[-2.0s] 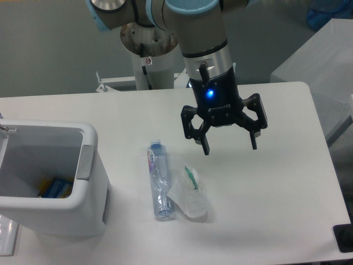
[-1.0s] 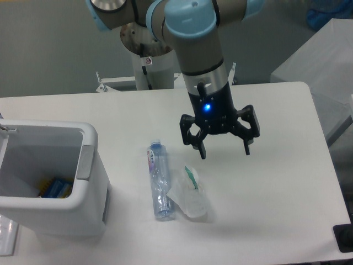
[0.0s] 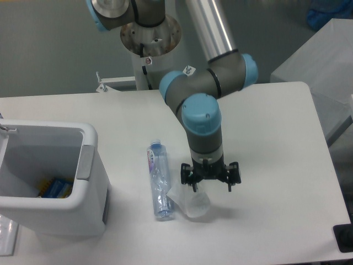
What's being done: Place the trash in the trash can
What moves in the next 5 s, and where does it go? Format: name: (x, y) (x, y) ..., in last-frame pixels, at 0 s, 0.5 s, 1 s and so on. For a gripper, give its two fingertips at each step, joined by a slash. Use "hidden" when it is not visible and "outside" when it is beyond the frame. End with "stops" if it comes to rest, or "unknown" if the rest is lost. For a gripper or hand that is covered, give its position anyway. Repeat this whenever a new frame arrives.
crumpled white plastic wrapper: (189, 194) (189, 194) (195, 198) (202, 206) (184, 205) (125, 185) (71, 169) (31, 171) (40, 182) (56, 186) (56, 186)
gripper: (230, 188)/(198, 188) (221, 198)/(190, 199) (208, 200)/(196, 201) (211, 206)/(211, 206) (209, 210)/(209, 210) (167, 189)/(167, 189) (77, 164)/(77, 164) (26, 164)/(23, 163) (60, 165)/(11, 153) (131, 166)/(86, 164) (195, 166)/(161, 175)

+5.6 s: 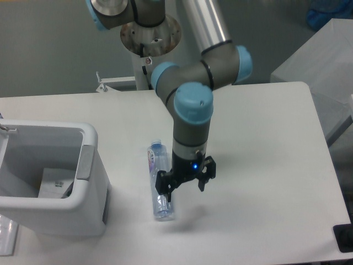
clear plastic water bottle: (160, 181) (160, 181) (160, 181) (160, 181) (160, 182) (163, 182) (170, 183) (182, 184) (169, 165) (106, 144) (72, 151)
gripper: (201, 189)/(172, 199) (188, 199)/(158, 204) (181, 202)/(151, 206) (178, 204)/(150, 208) (175, 206)/(154, 209) (176, 207)/(155, 210) (188, 206)/(166, 210) (205, 203)/(180, 206) (199, 183)/(165, 182) (134, 151)/(95, 146) (44, 156)/(3, 146)

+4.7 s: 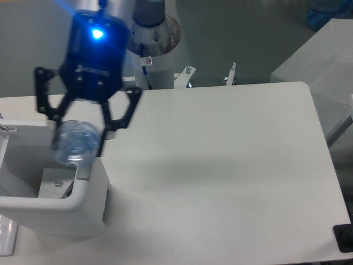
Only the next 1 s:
crumpled white plastic wrapper: (56, 186) (51, 189) (46, 192)
clear plastic water bottle: (79, 139) (69, 158) (59, 177)
gripper: (100, 153)/(60, 146) (31, 157)/outside (44, 169)/outside

